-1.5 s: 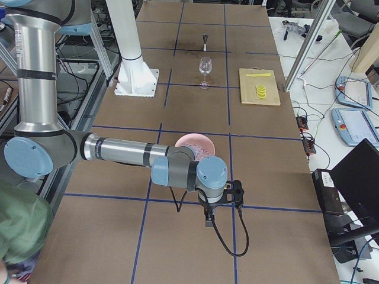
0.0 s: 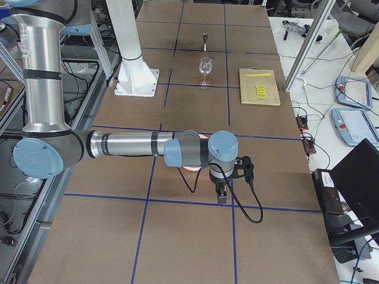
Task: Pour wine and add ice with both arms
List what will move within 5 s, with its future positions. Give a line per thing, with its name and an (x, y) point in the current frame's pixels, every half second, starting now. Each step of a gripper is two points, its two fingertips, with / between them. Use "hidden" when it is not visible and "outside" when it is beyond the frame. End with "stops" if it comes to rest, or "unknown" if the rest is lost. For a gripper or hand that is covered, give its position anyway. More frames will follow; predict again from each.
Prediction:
robot's left gripper: outside (205, 7)/(204, 11) (197, 19)/(198, 23) (195, 27)/(196, 32) (197, 33)/(197, 38) (199, 39)/(200, 45) (201, 39)/(202, 45) (202, 39)/(203, 46) (203, 39)/(204, 46) stops
robot's right gripper: (218, 177)/(220, 198) (219, 173)/(221, 194) (220, 164)/(221, 185) (222, 159)/(223, 181) (223, 157)/(224, 178) stops

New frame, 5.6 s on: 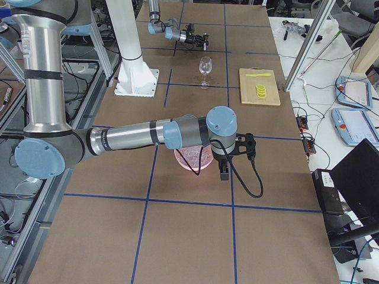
steel jigger: (205, 42) (208, 37) (212, 32) (216, 27) (219, 25) (219, 26) (219, 28) (215, 35) (211, 38) (208, 41) (205, 43)
robot's left gripper: (206, 43)/(207, 45) (209, 40)/(209, 42) (212, 35)/(212, 36) (218, 27)/(219, 28) (222, 26)/(222, 27) (223, 26)/(222, 28) (221, 29)/(221, 31) (217, 38)/(217, 40) (214, 43)/(213, 45) (210, 46)/(209, 49) (208, 47)/(207, 50)
robot's right gripper: (223, 155)/(224, 176) (223, 154)/(225, 175) (223, 149)/(224, 170) (222, 141)/(223, 161) (220, 133)/(220, 151) (215, 126)/(214, 142) (208, 128)/(207, 144) (205, 130)/(204, 146) (200, 134)/(199, 149) stops

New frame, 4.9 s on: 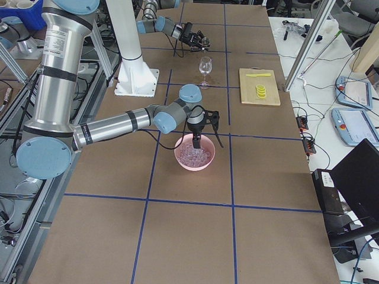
steel jigger: (205, 43) (205, 45) (204, 46) (204, 47) (204, 47) (205, 47) (205, 47) (205, 46) (206, 42) (207, 38) (208, 33)
robot's left gripper: (208, 47)/(207, 50) (209, 47)/(208, 50) (209, 47)/(208, 50) (210, 46)/(208, 49) (210, 45)/(209, 48) (211, 45)/(210, 48) (211, 45)/(210, 48) (211, 44)/(210, 47) (211, 42)/(210, 45) (211, 39)/(210, 42) (213, 33)/(212, 36)

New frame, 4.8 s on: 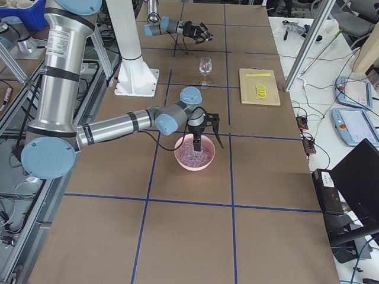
steel jigger: (207, 36) (209, 30) (210, 27) (210, 26) (210, 26) (209, 26) (209, 26) (208, 27) (208, 29) (208, 32) (208, 35)
clear ice cube: (194, 155) (194, 155) (194, 155) (194, 155) (194, 154) (195, 150) (196, 146) (198, 137) (200, 127) (203, 117) (205, 107)
robot's left gripper: (212, 36)/(211, 39) (213, 30)/(213, 33) (213, 28)/(212, 31) (214, 27)/(213, 30) (214, 27)/(213, 30) (213, 27)/(213, 30) (212, 28)/(211, 30) (211, 28)/(210, 30) (210, 31)/(210, 32) (210, 34)/(210, 36) (210, 37)/(210, 38)
robot's right gripper: (199, 136)/(199, 150) (197, 140)/(197, 154) (197, 142)/(197, 155) (195, 144)/(195, 155) (194, 146)/(194, 155) (194, 149)/(194, 152) (197, 144)/(197, 148) (200, 133)/(201, 137) (203, 123)/(203, 127) (205, 111)/(205, 114) (209, 99)/(209, 102)

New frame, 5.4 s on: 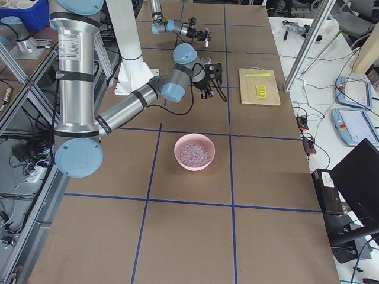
clear ice cube: (207, 98) (208, 96) (208, 91) (208, 84) (207, 77) (208, 70) (209, 64) (207, 61) (204, 59) stops
robot's left gripper: (209, 39)/(209, 41) (207, 41)/(207, 43) (207, 42)/(207, 43) (207, 41)/(207, 44) (205, 39)/(205, 45) (203, 39)/(201, 46) (197, 36)/(195, 43) (192, 36)/(190, 42) (189, 31)/(187, 37) (187, 25)/(185, 30) (184, 21)/(183, 26)
robot's right gripper: (211, 92)/(211, 96) (211, 90)/(211, 94) (211, 90)/(211, 93) (213, 82)/(213, 86) (211, 69)/(211, 73) (210, 63)/(210, 67) (212, 58)/(212, 62) (211, 54)/(211, 58) (206, 53)/(206, 57) stops

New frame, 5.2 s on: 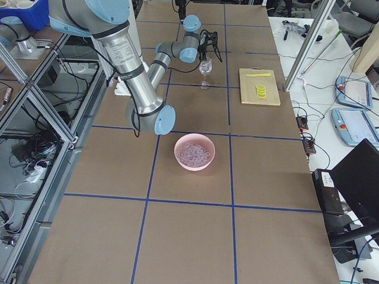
clear ice cube: (203, 60) (204, 67) (205, 69) (205, 69) hidden hidden (205, 69) stops
robot's left gripper: (184, 20)/(182, 25) (194, 11)/(191, 16) outside/(205, 6) outside outside outside outside outside outside outside outside
robot's right gripper: (205, 53)/(205, 60) (204, 48)/(204, 62) (208, 50)/(208, 63) (222, 65)/(224, 78) (229, 87)/(235, 99) (230, 115)/(237, 128) (224, 145)/(232, 161) (222, 170)/(228, 191) (225, 173)/(229, 194) (226, 174)/(228, 195) (224, 176)/(226, 197)

